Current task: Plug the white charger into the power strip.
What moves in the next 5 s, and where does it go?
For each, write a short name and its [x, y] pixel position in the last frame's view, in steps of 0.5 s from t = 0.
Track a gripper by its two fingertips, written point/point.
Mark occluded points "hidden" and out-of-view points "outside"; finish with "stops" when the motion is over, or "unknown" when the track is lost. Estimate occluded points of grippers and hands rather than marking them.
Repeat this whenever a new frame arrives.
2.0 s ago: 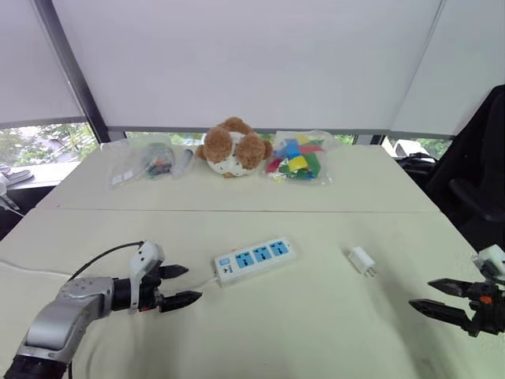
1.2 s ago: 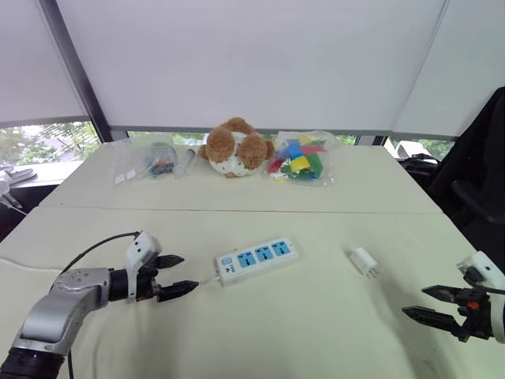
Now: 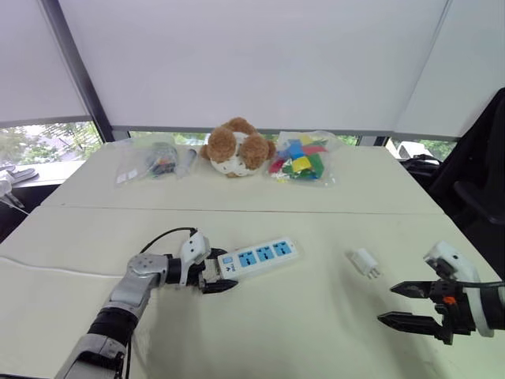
white power strip with blue sockets: [257, 261] [261, 262] [268, 280] [277, 285] [284, 284] [289, 283] [293, 282] [297, 288] [280, 289] [274, 288] [273, 289]
white charger: [365, 262] [366, 262] [366, 262] [371, 265] [376, 267] [379, 268] [385, 267] [359, 238] [313, 249] [305, 261] [301, 273]
left gripper: [229, 253]/[239, 282] [232, 254]/[241, 282] [240, 263]/[241, 294] [248, 266]/[248, 299] [253, 268]/[256, 300] [258, 268]/[262, 301] [262, 269]/[267, 301] [264, 271]/[267, 304] [252, 267]/[250, 299] [247, 267]/[244, 298] [247, 267]/[244, 298]
right gripper: [390, 289]/[376, 317] [391, 279]/[377, 307] [391, 245]/[373, 264] [371, 240]/[363, 251] [366, 251]/[363, 262] [370, 260]/[369, 273] [372, 258]/[371, 269] [350, 224]/[342, 237] [307, 236]/[299, 250] [299, 247]/[292, 261] [295, 260]/[287, 275]

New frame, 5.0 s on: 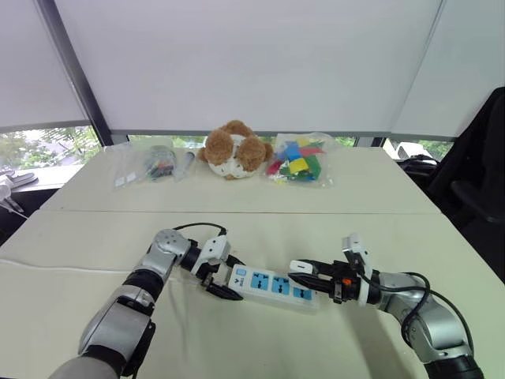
white power strip with blue sockets: [273, 289] [273, 289] [267, 291] [265, 294] [265, 296] [264, 297] [267, 297] [274, 295] [279, 291] stops
white charger: [301, 273] [303, 274] [297, 279] [295, 282] [294, 284] [293, 286] [296, 287] [305, 291] [310, 289] [311, 282] [309, 276]
left gripper: [247, 267]/[244, 298] [247, 267]/[244, 298] [241, 269]/[239, 302] [239, 273]/[237, 306] [239, 276]/[237, 308] [237, 278]/[236, 309] [240, 277]/[238, 309] [247, 274]/[245, 307] [251, 271]/[249, 303] stops
right gripper: [295, 260]/[287, 275] [297, 261]/[290, 275] [290, 265]/[286, 281] [288, 268]/[283, 284] [287, 271]/[283, 286] [286, 273]/[281, 288] [288, 273]/[283, 291] [296, 272]/[291, 296] [300, 272]/[294, 299] [300, 268]/[294, 289] [297, 264]/[293, 278]

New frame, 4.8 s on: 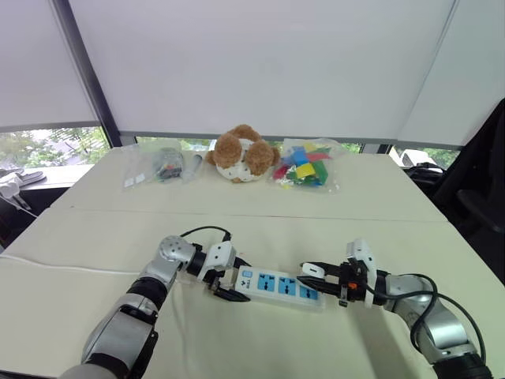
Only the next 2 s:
white power strip with blue sockets: [280, 288] [273, 288] stops
white charger: [312, 276] [304, 276] stops
right gripper: [301, 264]/[296, 277] [292, 265]/[289, 279] [291, 263]/[288, 285] [327, 277]/[321, 307] [368, 292]/[358, 326]

